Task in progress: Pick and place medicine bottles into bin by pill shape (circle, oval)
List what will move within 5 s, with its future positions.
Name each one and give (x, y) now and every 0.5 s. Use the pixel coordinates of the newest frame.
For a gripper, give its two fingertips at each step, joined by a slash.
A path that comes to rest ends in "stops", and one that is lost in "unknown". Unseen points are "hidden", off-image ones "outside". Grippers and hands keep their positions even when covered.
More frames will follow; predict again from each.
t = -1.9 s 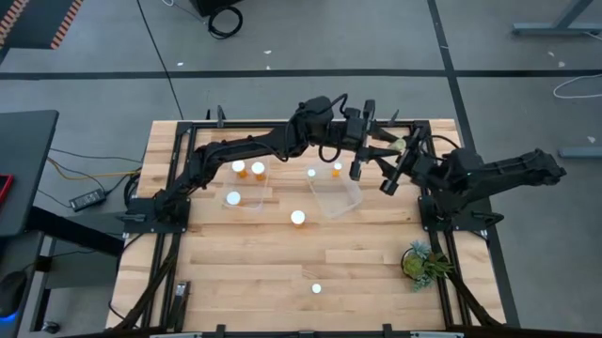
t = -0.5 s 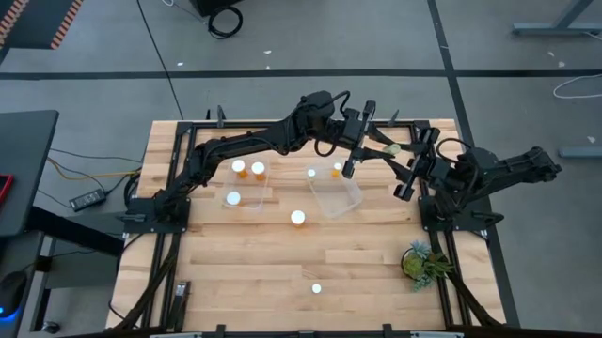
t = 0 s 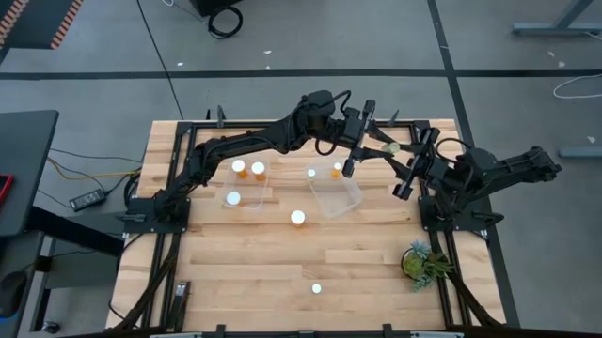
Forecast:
small green pill bottle: (390, 149) (385, 143) (376, 147) (368, 157) (365, 161) hidden hidden hidden (361, 154) (358, 159) (355, 164)
robot's left gripper: (398, 145)/(395, 156) (393, 131)/(387, 151) (373, 131)/(365, 146) (370, 146)/(359, 152) (368, 155)/(355, 154) (371, 153)/(360, 152) (369, 154)/(362, 153) (368, 153)/(362, 154) (368, 149)/(362, 153) (360, 154)/(357, 161) (355, 163)/(353, 169)
robot's right gripper: (382, 154)/(387, 143) (378, 150)/(383, 141) (369, 157)/(374, 150) (363, 167)/(364, 162) (363, 172)/(363, 168) (360, 167)/(360, 163) (360, 162)/(360, 158) (360, 163)/(360, 158) (371, 159)/(373, 149) (373, 156)/(378, 144) (367, 169)/(370, 152)

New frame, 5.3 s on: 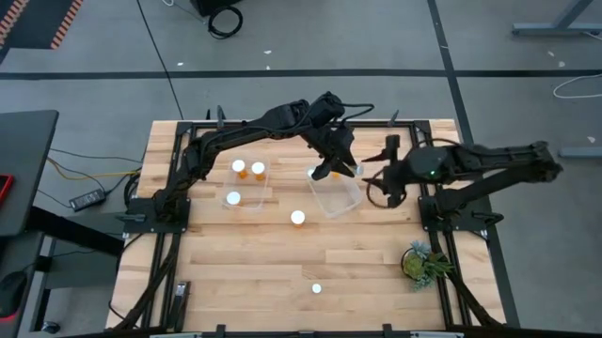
robot's left gripper: (357, 169)/(354, 176) (358, 171)/(355, 177) (359, 172)/(356, 178) (360, 173)/(357, 179) (359, 162)/(354, 173) (341, 127)/(338, 142) (330, 143)/(328, 152) (324, 168)/(322, 174) (307, 173)/(306, 180) (287, 169)/(287, 176) (264, 172)/(265, 179)
robot's right gripper: (362, 180)/(362, 163) (362, 181)/(358, 166) (358, 182)/(355, 168) (357, 179)/(355, 171) (358, 179)/(356, 170) (350, 178)/(349, 169) (341, 189)/(339, 181) (349, 198)/(347, 190) (349, 198)/(347, 189) (341, 193)/(339, 185) (343, 199)/(341, 192)

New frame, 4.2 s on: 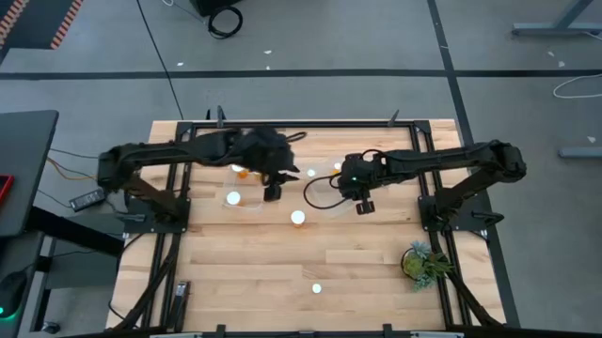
robot's left gripper: (300, 172)/(300, 179) (277, 169)/(278, 176) (260, 173)/(261, 180) (259, 175)/(260, 182) (259, 177)/(260, 184) (259, 177)/(260, 184) (258, 178)/(260, 185) (253, 194)/(253, 197) (241, 201)/(241, 204) (236, 210)/(235, 212) (235, 217)/(235, 219)
robot's right gripper: (347, 194)/(345, 186) (340, 196)/(338, 188) (345, 202)/(343, 194) (345, 203)/(343, 194) (340, 200)/(338, 190) (325, 217)/(322, 205) (323, 249)/(319, 236) (321, 268)/(318, 255) (306, 291)/(303, 277) (314, 302)/(310, 289) (318, 297)/(314, 284)

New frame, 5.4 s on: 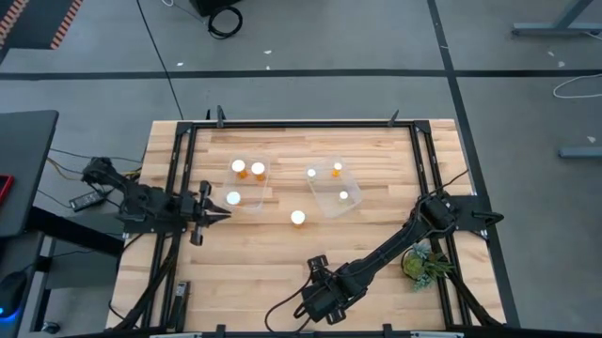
robot's right gripper: (319, 297)/(316, 285) (317, 297)/(314, 288) (312, 287)/(310, 278) (304, 252)/(303, 243) (313, 208)/(312, 199) (318, 190)/(318, 182) (323, 191)/(323, 183) (320, 196)/(321, 188) (320, 196)/(321, 188) (321, 197)/(322, 186) (318, 190)/(320, 177)

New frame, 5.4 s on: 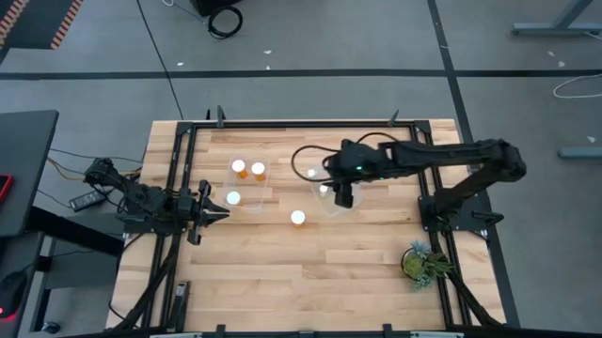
robot's left gripper: (231, 212)/(230, 215) (231, 212)/(230, 215) (231, 212)/(230, 215) (231, 212)/(230, 215) (231, 212)/(230, 215) (231, 211)/(230, 215) (231, 206)/(231, 209) (238, 193)/(238, 194) (253, 193)/(254, 196) (268, 200)/(269, 205) (276, 208)/(278, 219)
robot's right gripper: (323, 186)/(325, 172) (333, 183)/(334, 169) (361, 181)/(363, 167) (366, 182)/(368, 168) (374, 185)/(376, 170) (373, 191)/(374, 178) stops

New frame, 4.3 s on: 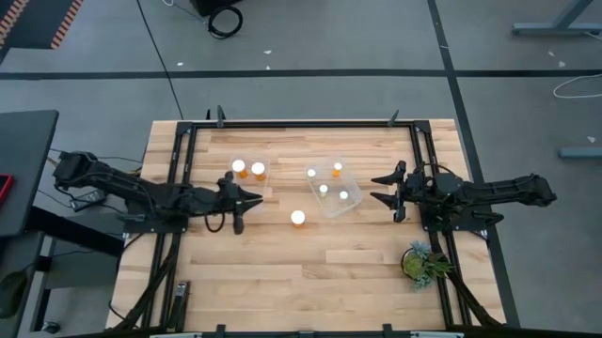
orange pill bottle with white cap: (298, 219) (298, 219) (298, 219) (298, 219) (298, 219) (298, 219) (298, 219) (292, 209) (285, 200) hidden hidden
robot's left gripper: (262, 196)/(263, 199) (272, 207)/(274, 214) (283, 205)/(287, 220) (299, 208)/(302, 225) (303, 207)/(305, 226) (302, 208)/(304, 227) (302, 210)/(303, 225) (298, 205)/(299, 218) (280, 184)/(283, 198) (259, 173)/(263, 186) (254, 179)/(260, 190)

